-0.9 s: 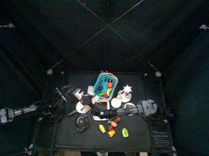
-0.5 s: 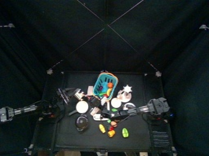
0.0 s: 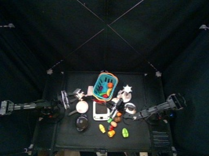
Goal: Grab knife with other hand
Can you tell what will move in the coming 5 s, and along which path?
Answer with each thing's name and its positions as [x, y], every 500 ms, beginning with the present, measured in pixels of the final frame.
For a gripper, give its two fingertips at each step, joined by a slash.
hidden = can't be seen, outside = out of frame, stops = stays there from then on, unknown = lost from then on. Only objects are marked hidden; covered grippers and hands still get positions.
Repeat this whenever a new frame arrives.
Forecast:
red toy knife: [100, 102] [107, 101] [106, 105] [106, 109] [105, 111] [104, 113] [102, 118] [101, 122] [101, 121] stops
robot's left gripper: [77, 94]/[79, 100] [81, 100]/[81, 107] [91, 106]/[91, 113] [99, 108]/[98, 115] [99, 107]/[99, 113] [97, 111]/[97, 113] [94, 117]/[94, 119] [94, 119]/[93, 121] [94, 122]/[94, 124] [95, 122]/[94, 124] [96, 118]/[95, 120]
robot's right gripper: [105, 104]/[105, 103] [115, 103]/[115, 103] [116, 111]/[116, 110] [115, 114]/[115, 113] [114, 115]/[114, 114] [113, 116]/[114, 115] [113, 123]/[113, 122] [110, 124]/[111, 124] [110, 123]/[110, 123] [110, 121]/[110, 120] [111, 120]/[111, 119]

